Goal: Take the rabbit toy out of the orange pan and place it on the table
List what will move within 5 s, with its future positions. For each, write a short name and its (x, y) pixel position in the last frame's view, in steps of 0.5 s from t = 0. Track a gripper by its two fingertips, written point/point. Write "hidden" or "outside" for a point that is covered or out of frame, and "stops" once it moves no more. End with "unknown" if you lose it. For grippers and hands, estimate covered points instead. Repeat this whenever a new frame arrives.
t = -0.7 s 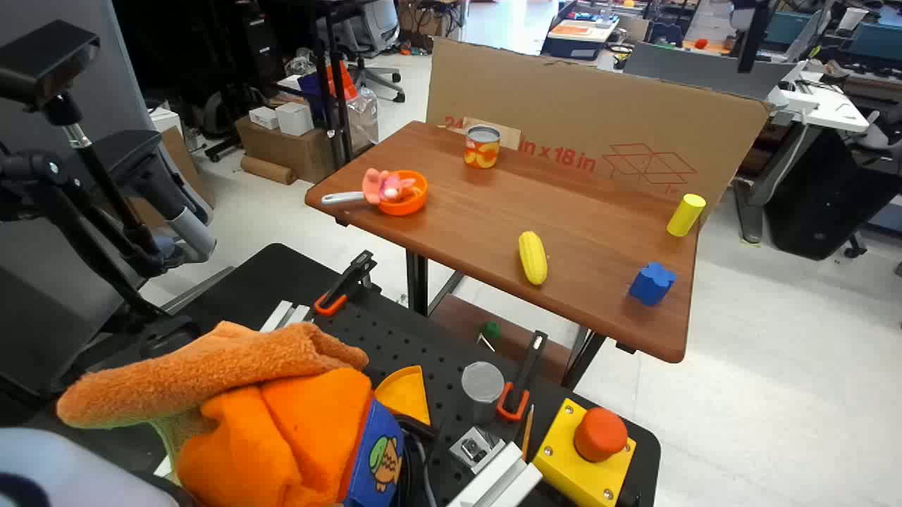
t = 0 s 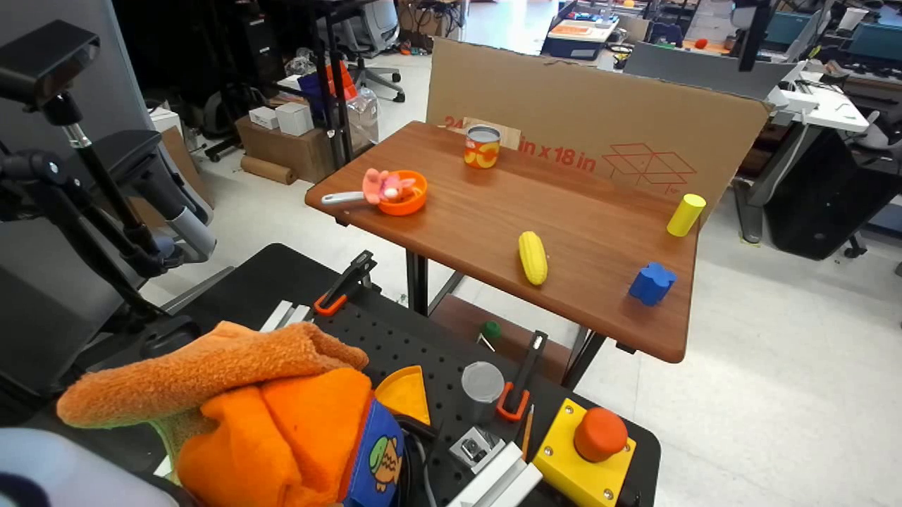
pink plush rabbit toy: (386, 186) (386, 186) (386, 186) (386, 186) (386, 186) (386, 186) (384, 186) (382, 179) (412, 142) (441, 105) (508, 118)
gripper: outside/(759, 69) (893, 73)/(726, 76) (559, 154)/(484, 138) (446, 206)/(384, 190) (417, 199)/(356, 186) (398, 182)/(339, 171) (390, 189)/(344, 181) (377, 193)/(362, 191) (371, 179)/(364, 177) (418, 119)/(404, 116) (562, 72)/(554, 69)

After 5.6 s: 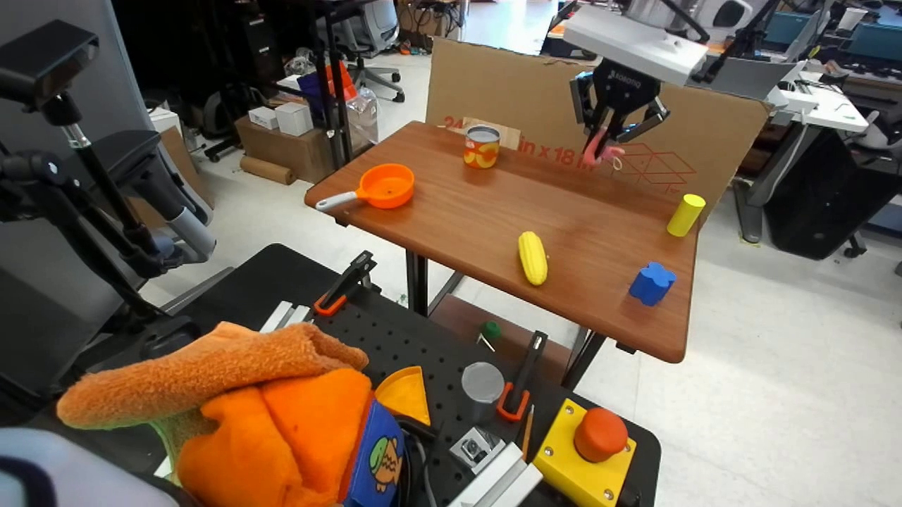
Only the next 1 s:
pink plush rabbit toy: (600, 149) (618, 190) (592, 184)
gripper: (596, 156)/(589, 153) (613, 200)/(605, 196) (593, 180)/(556, 166)

